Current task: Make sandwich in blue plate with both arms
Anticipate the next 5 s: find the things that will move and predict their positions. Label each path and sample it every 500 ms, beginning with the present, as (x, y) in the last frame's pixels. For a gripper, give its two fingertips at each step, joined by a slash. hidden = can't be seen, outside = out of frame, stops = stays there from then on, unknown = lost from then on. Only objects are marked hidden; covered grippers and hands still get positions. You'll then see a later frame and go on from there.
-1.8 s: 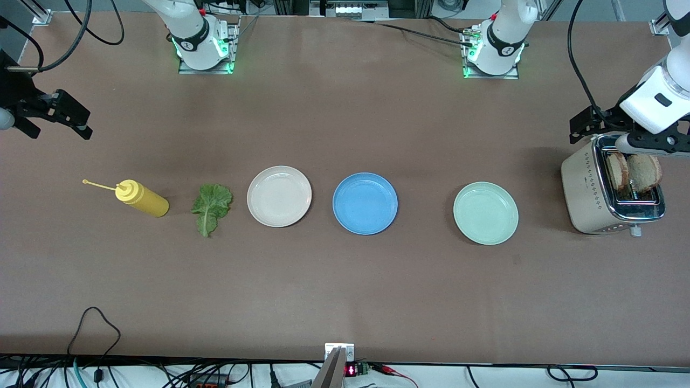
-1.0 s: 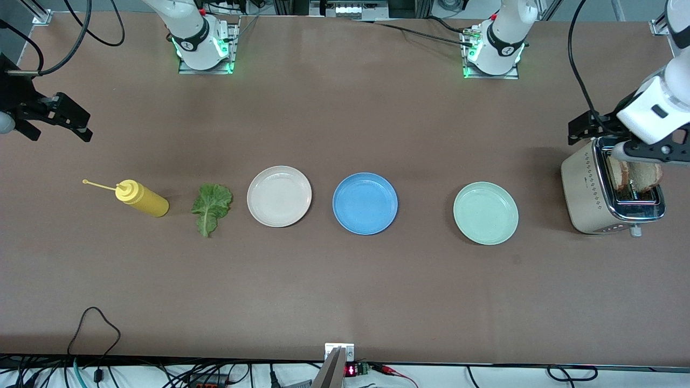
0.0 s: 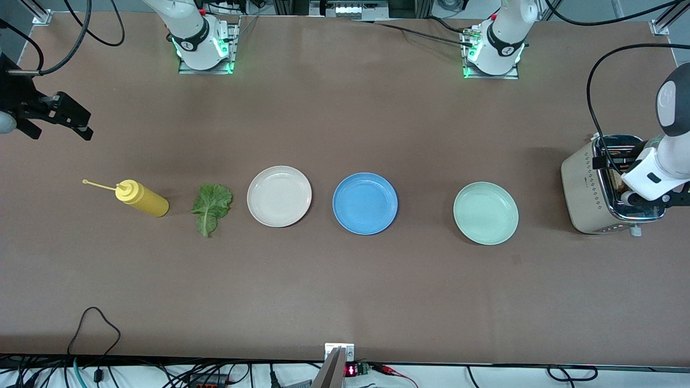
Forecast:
slice of bread: hidden hidden hidden (618, 174) (612, 169) (531, 168) (454, 165) (407, 178) (388, 184) (378, 188) (368, 195)
green lettuce leaf: (211, 207) (211, 207) (211, 207) (211, 207) (211, 207) (211, 207) (211, 207) (211, 207) (208, 205) (217, 191) (247, 181)
robot's left gripper: (601, 163)/(643, 161) (606, 174)/(645, 175) (609, 167)/(633, 167) (618, 162)/(621, 162) (627, 151)/(631, 151) (540, 158)/(543, 159) (460, 158)/(462, 159) (412, 179)/(413, 180) (401, 180)/(401, 181) (391, 185)/(391, 186) (382, 191)/(382, 192)
robot's right gripper: (40, 136)/(88, 137) (38, 134)/(85, 136) (50, 132)/(96, 134) (92, 152)/(132, 153) (145, 194)/(180, 191) (175, 215)/(205, 212) (191, 219)/(213, 216) (200, 221)/(206, 220) (200, 222)/(201, 222) (206, 202)/(206, 201) (238, 188)/(239, 188)

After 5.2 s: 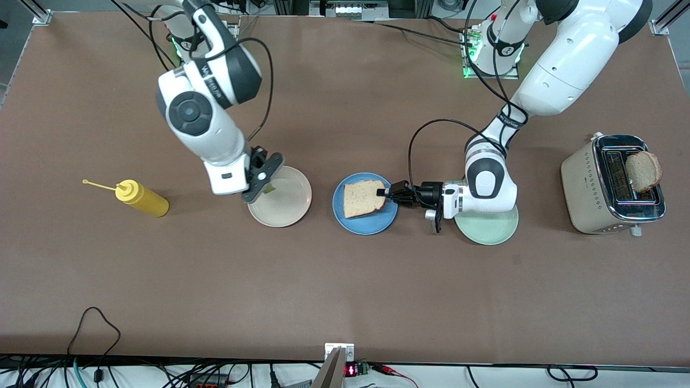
green lettuce leaf: (262, 180) hidden (343, 194) (366, 204) (371, 206) stops
robot's left gripper: (377, 193)/(378, 194) (393, 194)/(398, 203) (424, 180)/(438, 200) (470, 168)/(495, 188) (517, 162)/(551, 184) (548, 168)/(593, 179) stops
robot's right gripper: (255, 182)/(256, 181) (293, 179)/(293, 178) (338, 197)/(339, 196) (367, 203)/(367, 202) (366, 212)/(372, 200) (323, 217)/(343, 190) (210, 231)/(243, 206) (128, 200)/(161, 168) (57, 183)/(79, 146) (51, 187)/(63, 151) (84, 197)/(93, 164)

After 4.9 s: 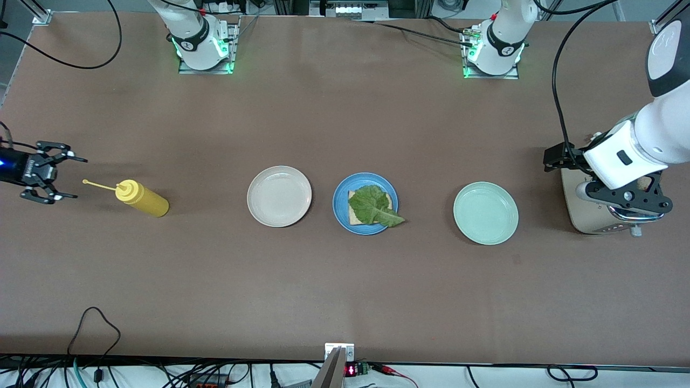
yellow mustard squeeze bottle: (141, 198) (141, 198) (141, 198) (141, 198) (142, 199) (145, 203) (165, 220) (193, 228) (232, 226) (274, 211) (305, 199)
robot's left gripper: (547, 167)/(592, 176) (552, 165)/(596, 173) (552, 165)/(596, 173) (552, 165)/(597, 173) (556, 165)/(600, 173) (556, 165)/(600, 173) (558, 166)/(602, 173) stops
robot's right gripper: (77, 195)/(87, 163) (105, 200)/(114, 171) (120, 208)/(129, 180) (136, 216)/(144, 187) (144, 217)/(151, 189) (151, 214)/(155, 195) (174, 231)/(176, 213) (200, 242)/(202, 224) (231, 239)/(232, 221) (278, 223)/(280, 206) (304, 211)/(305, 197)

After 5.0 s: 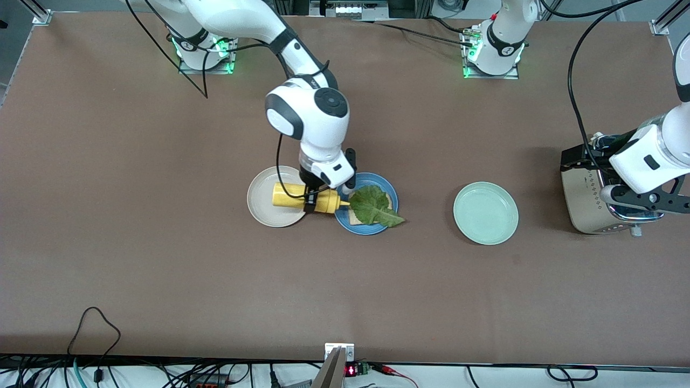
yellow mustard squeeze bottle: (307, 198) (317, 204) (315, 204) (283, 210) (230, 206) (175, 202) (145, 200) (156, 203) (166, 203) stops
robot's left gripper: (563, 166)/(607, 173) (564, 167)/(608, 173) (565, 167)/(609, 173) (565, 167)/(609, 173) (565, 168)/(609, 170) (585, 177)/(628, 173) (641, 185)/(687, 186) (645, 167)/(682, 170) (645, 167)/(660, 168) (653, 167)/(658, 168) (673, 154)/(679, 155)
robot's right gripper: (306, 211)/(307, 197) (316, 216)/(315, 202) (314, 217)/(314, 203) (287, 223)/(289, 206) (208, 220)/(212, 199) (158, 217)/(160, 196) (153, 210)/(154, 192) (168, 212)/(170, 196) (177, 210)/(179, 196) (174, 215)/(177, 191) (153, 214)/(158, 186)

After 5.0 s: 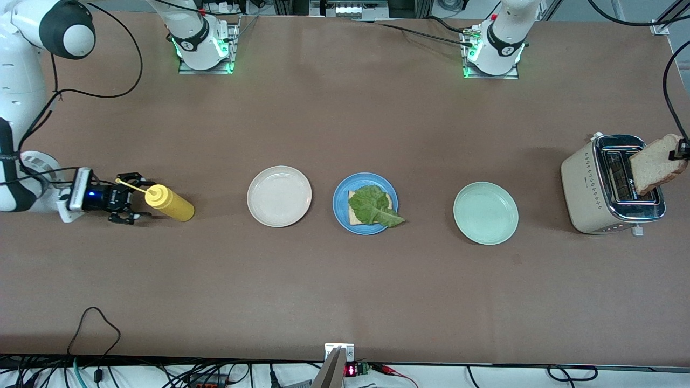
slice of bread: (657, 164) (607, 178) (494, 174) (432, 181) (394, 196) (377, 202) stops
robot's left gripper: (675, 153)/(681, 154) (618, 166)/(624, 168) (505, 163)/(509, 166) (439, 176)/(442, 177) (404, 196)/(406, 197) (389, 199)/(390, 200) (384, 198)/(385, 200) (387, 197)/(396, 207) (416, 188)/(431, 203) (452, 183)/(474, 199) (488, 173)/(520, 191)
robot's right gripper: (150, 213)/(154, 185) (103, 210)/(107, 180) (63, 210)/(71, 174) (53, 206)/(76, 171) (55, 196)/(91, 170) (59, 170)/(102, 157) (58, 136)/(102, 128) (55, 132)/(100, 125) stops

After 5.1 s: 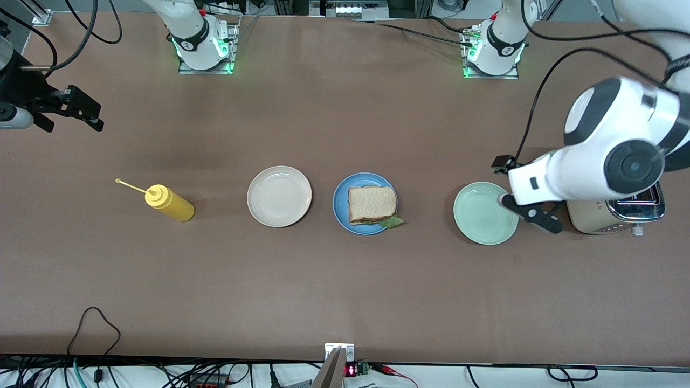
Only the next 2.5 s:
robot's left gripper: (499, 169)/(532, 187) (538, 146)/(580, 162) (559, 164)/(602, 164) (561, 131)/(605, 135) stops

